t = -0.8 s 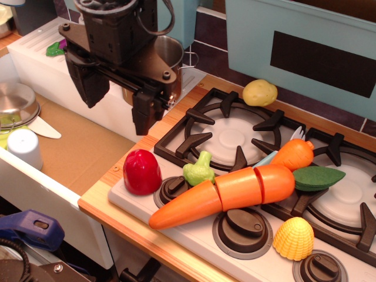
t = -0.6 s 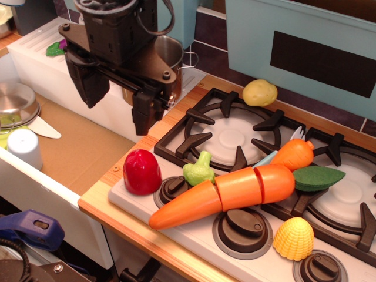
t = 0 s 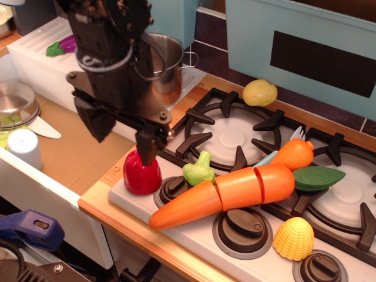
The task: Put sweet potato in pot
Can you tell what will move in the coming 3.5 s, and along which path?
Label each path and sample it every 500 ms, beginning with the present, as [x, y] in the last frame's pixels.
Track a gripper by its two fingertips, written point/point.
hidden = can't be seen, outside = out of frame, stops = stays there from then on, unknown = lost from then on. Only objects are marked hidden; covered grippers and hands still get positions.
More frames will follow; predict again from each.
red sweet potato half: [142, 172] [143, 172] [145, 171] [149, 167] [146, 137] [138, 82] [150, 48] [154, 23]
black robot gripper: [100, 142]/[147, 166] [111, 159]/[156, 181] [122, 170]/[163, 188] [133, 170]/[167, 181] [128, 139]/[161, 153] [121, 81]/[152, 98] [136, 45]/[163, 61] [142, 21]/[164, 38]

